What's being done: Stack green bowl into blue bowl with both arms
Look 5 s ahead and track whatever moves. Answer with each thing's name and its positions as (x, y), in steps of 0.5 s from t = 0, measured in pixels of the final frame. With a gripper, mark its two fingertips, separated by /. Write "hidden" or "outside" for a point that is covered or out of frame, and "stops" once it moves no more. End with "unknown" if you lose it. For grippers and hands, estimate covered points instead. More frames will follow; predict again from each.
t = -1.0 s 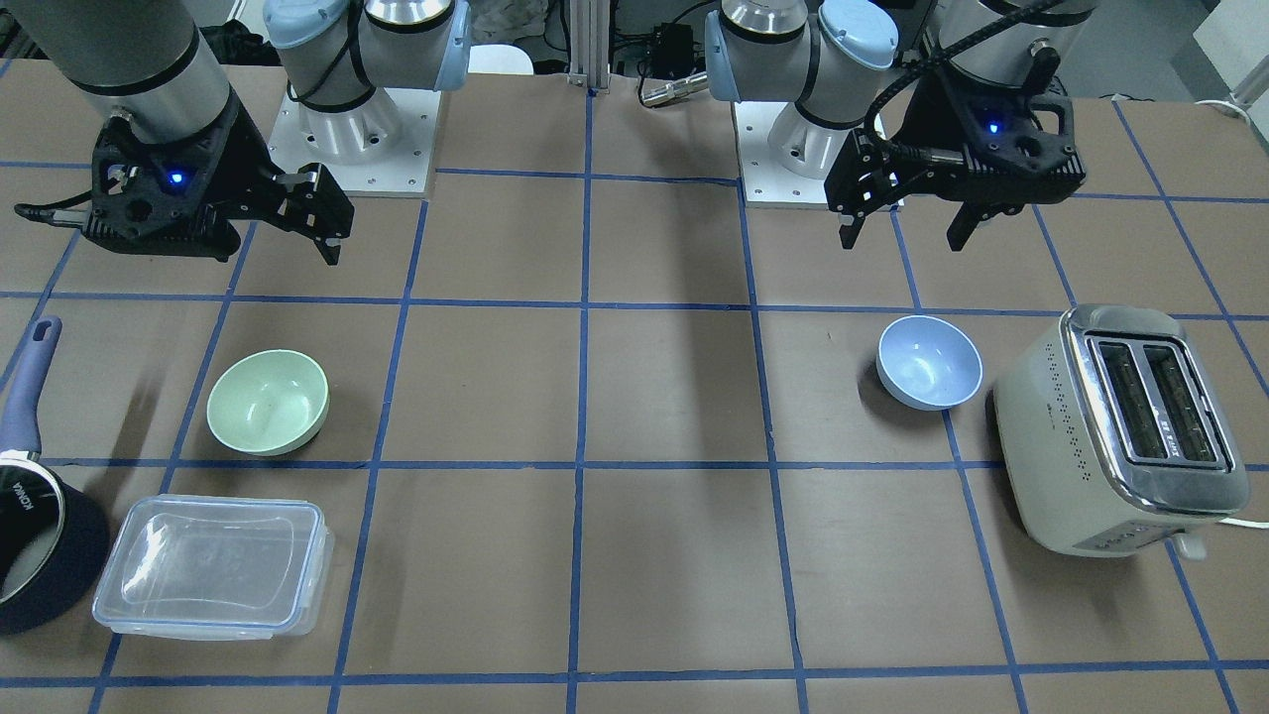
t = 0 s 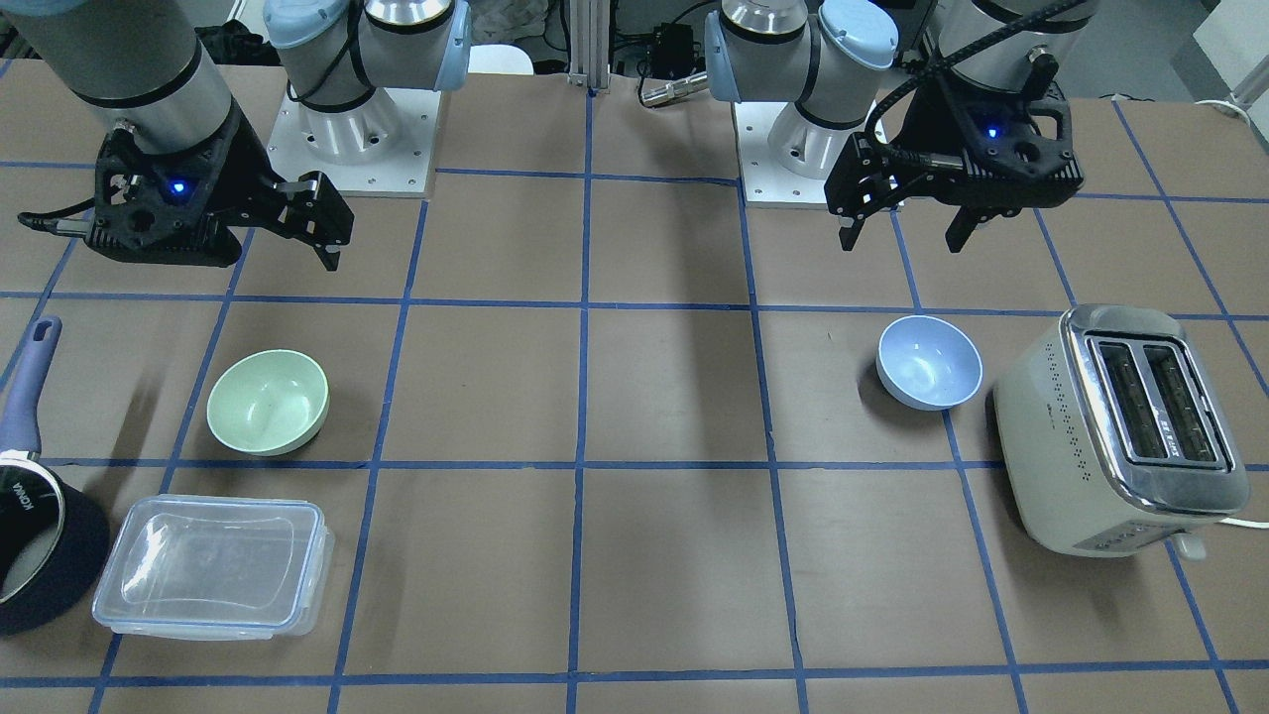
green bowl: (268, 403) (268, 403) (268, 403) (268, 403) (273, 402) (279, 401) (262, 388) (241, 373) (225, 362) (228, 359) (273, 361)
blue bowl: (928, 363) (928, 363) (928, 363) (928, 363) (928, 363) (928, 363) (845, 379) (749, 399) (664, 421) (614, 449) (608, 456)
robot's left gripper: (945, 247)/(847, 245) (937, 250)/(841, 248) (946, 263)/(855, 263) (931, 326)/(860, 328) (906, 348)/(842, 351) (888, 357)/(849, 359) (859, 369)/(856, 369) (743, 391)/(739, 391) (602, 416)/(598, 416) (559, 447)/(553, 447) (576, 447)/(535, 445)
robot's right gripper: (333, 266)/(234, 262) (267, 307)/(166, 309) (206, 401)/(121, 399) (252, 407)/(177, 406) (272, 403)/(205, 404) (256, 406)/(234, 407) (233, 403)/(228, 403) (215, 394)/(210, 394) (180, 367)/(175, 367) (184, 369)/(179, 369) (197, 371)/(192, 371)

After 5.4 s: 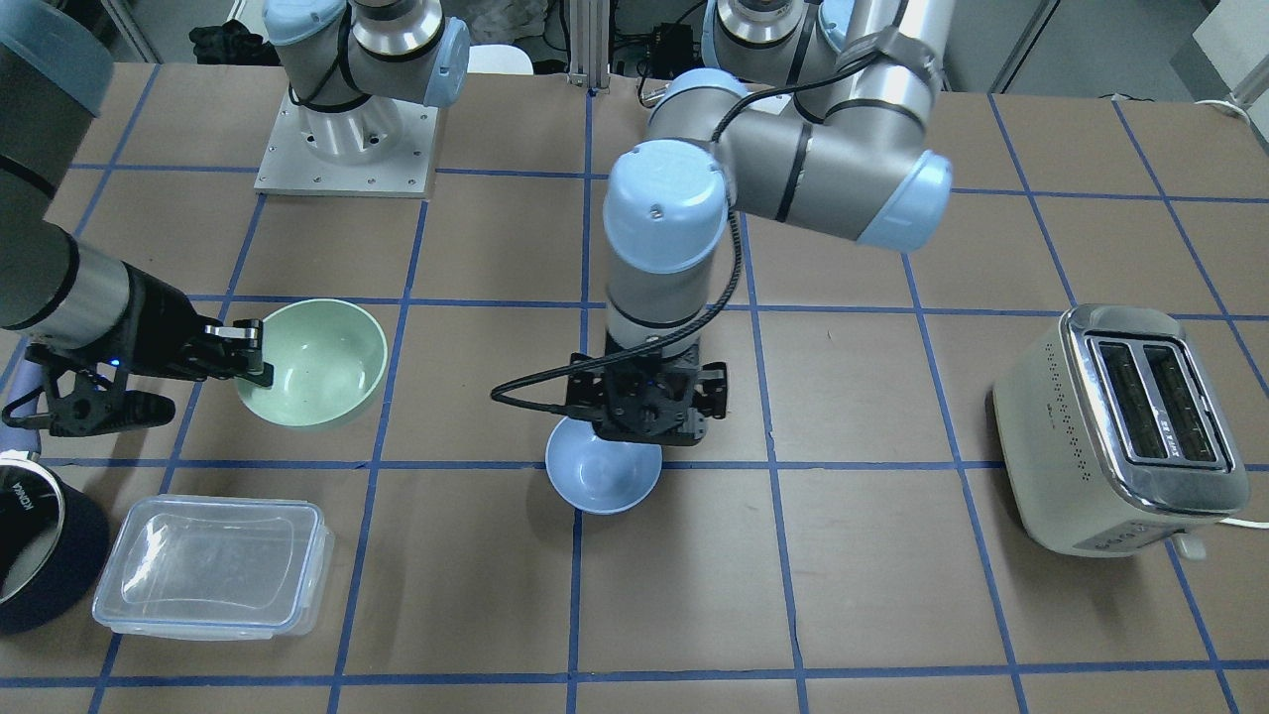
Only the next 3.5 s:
green bowl: (311, 363) (440, 400) (569, 436) (581, 443) (593, 449) (603, 454) stops
robot's left gripper: (688, 429)/(604, 423) (885, 377)/(792, 372) (927, 338)/(834, 334) (929, 265)/(833, 259) (938, 273)/(840, 267) (946, 274)/(848, 270) (961, 273)/(861, 272) (961, 274)/(862, 273)
robot's right gripper: (274, 378)/(270, 379) (414, 415)/(409, 415) (521, 442)/(517, 443) (550, 442)/(546, 442) (552, 443)/(547, 443) (569, 446)/(523, 450) (462, 419)/(379, 419) (315, 312)/(220, 305)

